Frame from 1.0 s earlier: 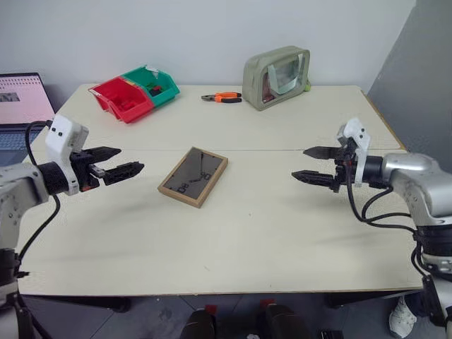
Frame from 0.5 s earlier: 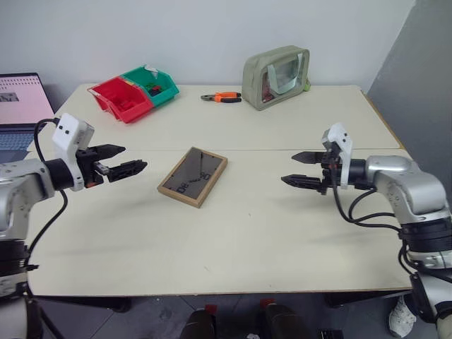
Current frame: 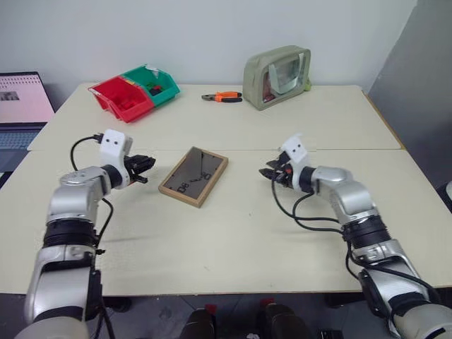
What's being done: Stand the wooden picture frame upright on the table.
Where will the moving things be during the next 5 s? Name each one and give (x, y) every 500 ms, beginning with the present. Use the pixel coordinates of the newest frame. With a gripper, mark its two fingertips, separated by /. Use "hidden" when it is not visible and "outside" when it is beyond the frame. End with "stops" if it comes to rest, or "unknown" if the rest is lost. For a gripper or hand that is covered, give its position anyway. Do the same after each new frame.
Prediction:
wooden picture frame: (193, 177) (196, 177) (222, 184) (220, 194) (213, 208) (210, 213) (210, 213) (212, 212) (206, 210) (210, 199) (218, 165)
left gripper: (155, 160)/(149, 158) (173, 174)/(169, 172) (201, 189)/(197, 188) (203, 198)/(200, 196) (200, 220)/(197, 218) (178, 243)/(175, 241) (196, 237)/(194, 240) (205, 230)/(199, 239) (213, 224)/(207, 234) (216, 216)/(211, 225) (221, 189)/(216, 196)
right gripper: (258, 170)/(266, 163) (239, 179)/(242, 177) (242, 179)/(244, 177) (239, 191)/(241, 189) (251, 206)/(253, 204) (248, 203)/(250, 201) (237, 203)/(239, 201) (236, 205)/(238, 203) (230, 213)/(232, 211) (233, 205)/(236, 201) (233, 169)/(241, 159)

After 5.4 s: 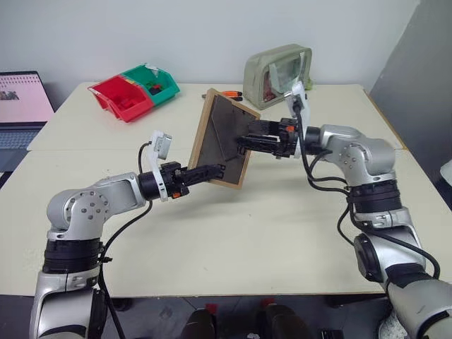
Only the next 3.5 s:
wooden picture frame: (223, 138) (226, 140) (222, 144) (231, 159) (233, 165) (235, 170) (230, 166) (217, 158)
left gripper: (225, 167)/(220, 173) (227, 169)/(222, 174) (222, 173)/(218, 178) (228, 183)/(222, 188) (227, 185)/(219, 194) (226, 188)/(216, 199) (193, 178)/(180, 180) (173, 187)/(147, 177)
right gripper: (234, 140)/(245, 126) (225, 150)/(238, 133) (273, 165)/(282, 146) (272, 131)/(266, 160) (262, 141)/(261, 163) (253, 151)/(257, 166) (243, 160)/(248, 168) (222, 173)/(229, 171)

